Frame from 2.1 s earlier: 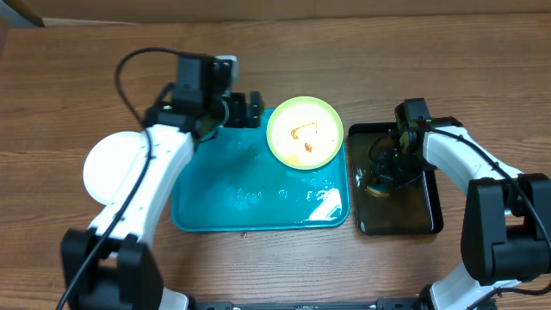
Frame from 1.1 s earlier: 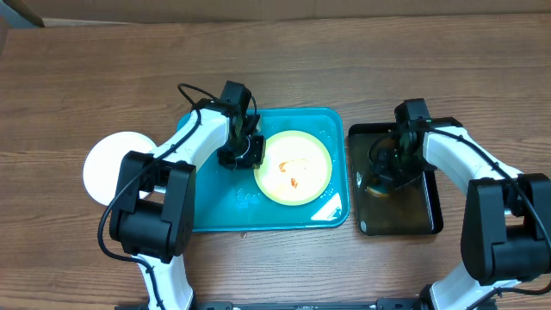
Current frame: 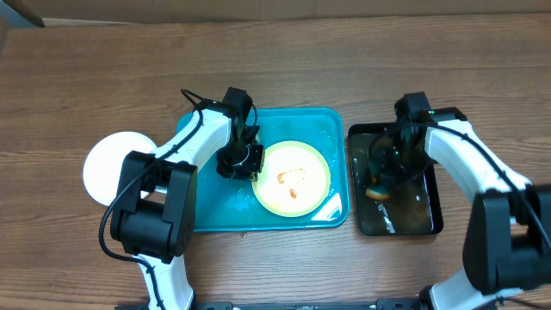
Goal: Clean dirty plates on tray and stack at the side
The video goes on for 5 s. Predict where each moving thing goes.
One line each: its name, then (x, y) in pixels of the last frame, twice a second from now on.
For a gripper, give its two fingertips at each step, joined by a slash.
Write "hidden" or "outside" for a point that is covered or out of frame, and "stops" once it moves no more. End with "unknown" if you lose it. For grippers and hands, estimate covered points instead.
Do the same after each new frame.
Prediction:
yellow plate: (291, 178) (294, 181) (295, 183) (296, 183) (299, 184) (298, 187) (298, 185) (299, 183) (296, 186) (292, 190) (293, 183)
green and yellow sponge: (378, 185) (304, 173) (283, 184) (286, 186) (307, 186) (305, 188) (307, 180) (314, 171) (311, 178) (304, 194) (303, 185)
robot's right gripper: (380, 182)/(380, 182) (294, 173)/(294, 173) (286, 182)/(286, 182) (284, 189)/(284, 189) (317, 189)/(317, 189) (306, 186)/(306, 186) (296, 202)/(296, 202) (320, 170)/(321, 169) (321, 187)/(322, 186) (315, 211)/(316, 211) (298, 183)/(299, 183)

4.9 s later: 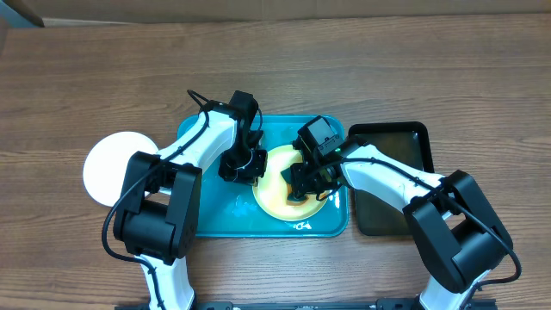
yellow plate: (292, 183) (298, 186) (299, 195) (292, 191) (294, 191) (295, 190) (292, 189) (291, 180) (255, 138) (244, 116) (246, 116)
green and yellow sponge: (295, 186) (325, 183) (325, 201) (299, 195) (316, 194) (316, 194) (304, 189) (328, 172) (384, 176) (383, 185) (383, 185)
robot's left gripper: (256, 185)/(256, 185) (261, 185)/(261, 185) (264, 187)/(264, 187) (257, 186)/(258, 186) (260, 186)/(260, 186) (260, 186)/(260, 186) (258, 186)/(258, 186) (255, 179)/(255, 179) (213, 139)/(213, 139) (211, 128)/(211, 128) (224, 121)/(224, 121)
robot's right gripper: (298, 188)/(298, 188) (330, 185)/(330, 185) (331, 205)/(331, 205) (302, 198)/(302, 198) (327, 194)/(327, 194) (322, 197)/(322, 197) (296, 193)/(296, 193) (334, 171)/(334, 171) (391, 175)/(391, 175) (390, 185)/(390, 185) (390, 185)/(390, 185)

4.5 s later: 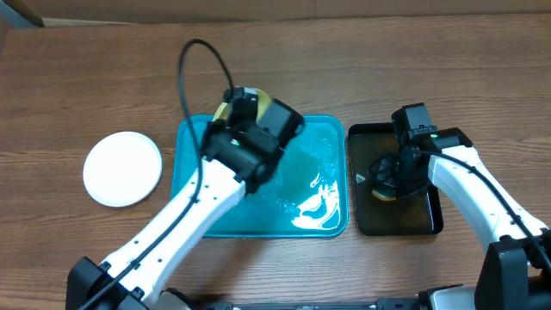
yellow plate: (244, 116) (246, 116) (248, 116) (238, 127) (171, 146) (126, 155) (121, 166) stops
robot's left gripper: (211, 128)/(211, 128) (224, 121)/(224, 121) (224, 120)/(224, 120) (210, 130)/(210, 130) (129, 161)/(129, 161) (78, 173)/(78, 173) (87, 183)/(107, 161) (165, 165)/(190, 154) (201, 164)/(228, 159) stops
robot's right gripper: (390, 185)/(390, 185) (390, 185)/(390, 185) (390, 185)/(390, 185) (390, 185)/(390, 185) (390, 185)/(390, 185) (390, 186)/(391, 186) (390, 186)/(391, 186) (381, 166)/(381, 166) (375, 188)/(378, 188) (380, 164)/(380, 164) (376, 191)/(382, 192)

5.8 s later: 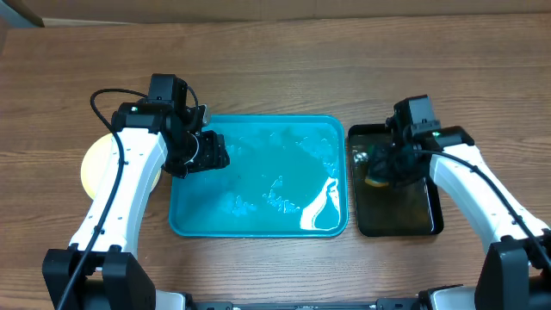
green and yellow sponge: (377, 169) (378, 181) (378, 188) stops
robot's left gripper: (201, 167)/(228, 162) (201, 167)/(228, 162) (193, 166)/(231, 161) (183, 186)/(225, 180) (166, 202)/(213, 203) (164, 212)/(212, 214) stops
robot's right gripper: (379, 170)/(381, 170) (374, 191)/(386, 193) (376, 156)/(397, 159) (379, 168)/(419, 175) (405, 197)/(451, 200) (405, 199)/(451, 203) (415, 194)/(465, 196) (417, 169)/(465, 168) (404, 175)/(448, 174) stops

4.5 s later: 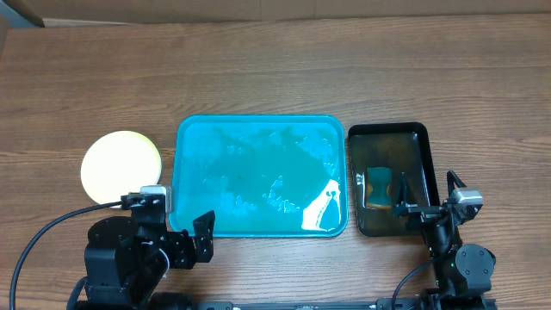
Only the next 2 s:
robot's left gripper: (164, 213)/(212, 214) (162, 214)/(210, 215) (169, 180)/(214, 185) (178, 179)/(222, 188) (178, 179)/(222, 188)

